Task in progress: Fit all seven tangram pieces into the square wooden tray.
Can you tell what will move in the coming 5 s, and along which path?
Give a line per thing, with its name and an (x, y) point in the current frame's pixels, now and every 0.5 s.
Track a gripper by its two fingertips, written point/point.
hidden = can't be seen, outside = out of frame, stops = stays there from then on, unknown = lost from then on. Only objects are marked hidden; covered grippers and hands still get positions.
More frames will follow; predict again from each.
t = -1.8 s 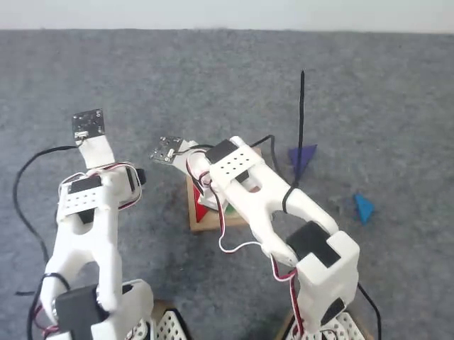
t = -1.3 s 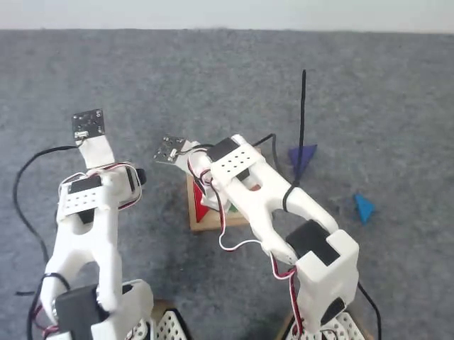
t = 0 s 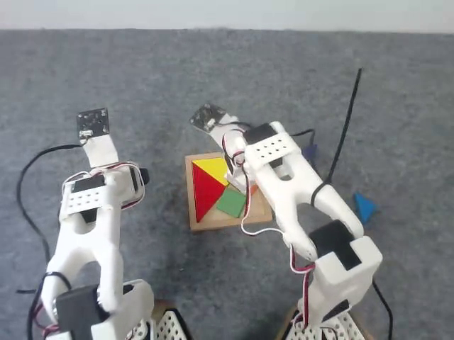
left gripper: (123, 182)/(147, 175) (123, 182)/(147, 175) (123, 182)/(147, 175) (123, 182)/(147, 175) (126, 181)/(150, 175) (129, 182)/(153, 175) (129, 183)/(153, 177) stops
right gripper: (243, 187)/(260, 176) (228, 199)/(243, 189) (234, 195)/(245, 188) (231, 193)/(243, 185) (319, 177)/(335, 175) (335, 188)/(361, 191) (333, 200)/(367, 204) (344, 207)/(374, 210) (352, 206)/(378, 210) (353, 213)/(377, 206) (351, 212)/(372, 203)

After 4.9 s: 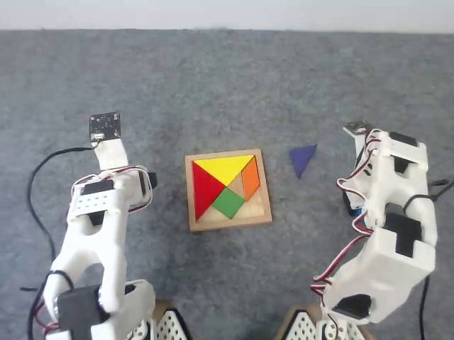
small blue triangle piece: (365, 210) (352, 201) (338, 191) (328, 188) (331, 185) (332, 184) (327, 184) hidden hidden hidden hidden
left gripper: (131, 185)/(155, 179) (131, 185)/(155, 179) (131, 185)/(155, 179) (131, 185)/(155, 179) (131, 185)/(155, 180) (131, 186)/(155, 180) (127, 186)/(151, 180) (108, 186)/(132, 178) (89, 187)/(112, 176) (78, 187)/(101, 175) (78, 187)/(101, 175)
right gripper: (353, 214)/(375, 205) (341, 204)/(361, 196) (329, 194)/(348, 186) (319, 191)/(338, 181) (321, 181)/(341, 179) (320, 181)/(341, 178) (309, 183)/(329, 179) (273, 192)/(287, 182) (237, 201)/(246, 186) (216, 207)/(219, 188) (218, 209)/(216, 191)

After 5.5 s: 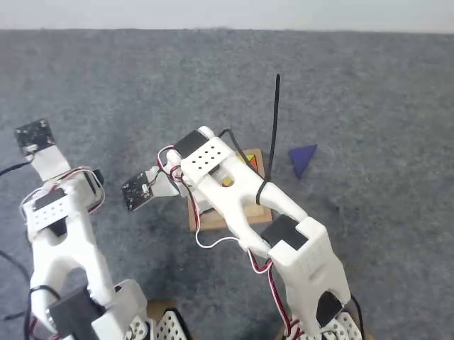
small blue triangle piece: hidden hidden hidden hidden (208, 202) (208, 202) (208, 203) (210, 209) (212, 215) stops
purple triangle piece: (302, 159) (302, 159) (302, 159) (302, 159) (302, 159) (302, 159) (302, 159) (302, 159) (302, 159) (302, 159) (314, 166)
left gripper: (78, 187)/(101, 175) (78, 187)/(101, 175) (83, 185)/(106, 174) (87, 183)/(110, 173) (91, 182)/(114, 172) (91, 182)/(114, 172) (91, 182)/(114, 172) (91, 182)/(115, 172) (93, 183)/(116, 173) stops
right gripper: (218, 208)/(216, 188) (217, 206)/(216, 183) (218, 204)/(221, 185) (220, 201)/(227, 188) (217, 202)/(229, 193) (214, 206)/(225, 196) (211, 205)/(221, 195) (212, 210)/(223, 200) (228, 208)/(240, 200) (299, 161)/(319, 158) (304, 165)/(326, 164)

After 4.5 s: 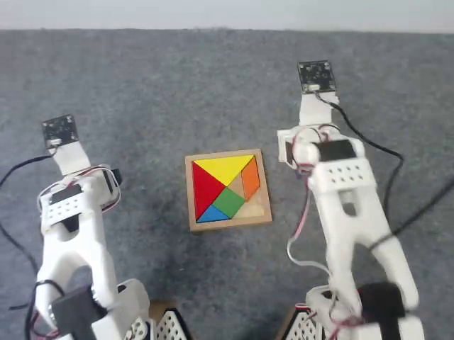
purple triangle piece: (302, 159) (314, 166) (326, 173) (335, 179) (338, 182) (337, 183) (336, 185) (335, 187) (331, 189) (328, 190) (327, 190)
right gripper: (299, 161)/(319, 158) (304, 165)/(326, 164) (309, 168)/(334, 170) (332, 164)/(355, 173) (355, 170)/(376, 182) (344, 190)/(369, 195) (344, 185)/(369, 188) (344, 179)/(369, 181) (341, 192)/(363, 191) (328, 186)/(352, 188) (314, 171)/(342, 179)

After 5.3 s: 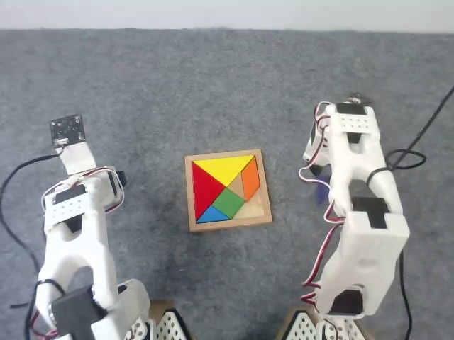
purple triangle piece: (326, 189) (328, 195) (328, 198) (326, 195) (323, 194) (320, 191) (318, 176) hidden (260, 180) (248, 211) (247, 208)
right gripper: (315, 172)/(343, 183) (321, 186)/(346, 193) (322, 195)/(345, 201) (317, 186)/(340, 194) (313, 185)/(335, 193) (309, 183)/(331, 189) (305, 178)/(327, 171) (272, 187)/(277, 166) (265, 192)/(253, 173) (255, 217)/(242, 200) (255, 216)/(241, 198)

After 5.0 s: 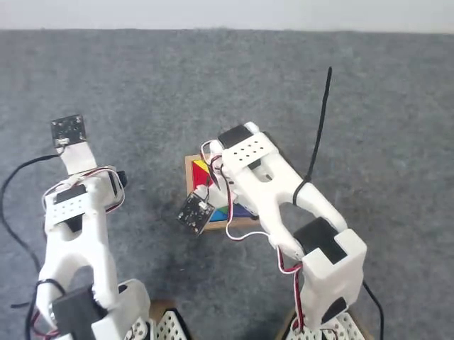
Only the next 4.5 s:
left gripper: (101, 185)/(125, 176) (103, 184)/(126, 176) (105, 184)/(128, 176) (106, 183)/(129, 176) (106, 183)/(129, 176) (105, 181)/(129, 174) (105, 178)/(132, 170) (113, 192)/(142, 184) (123, 215)/(150, 210) (123, 217)/(151, 212)
right gripper: (255, 216)/(241, 198) (258, 198)/(251, 176) (257, 208)/(266, 191) (250, 224)/(265, 212) (252, 218)/(264, 208) (281, 211)/(294, 204) (316, 216)/(330, 212) (324, 218)/(339, 215) stops

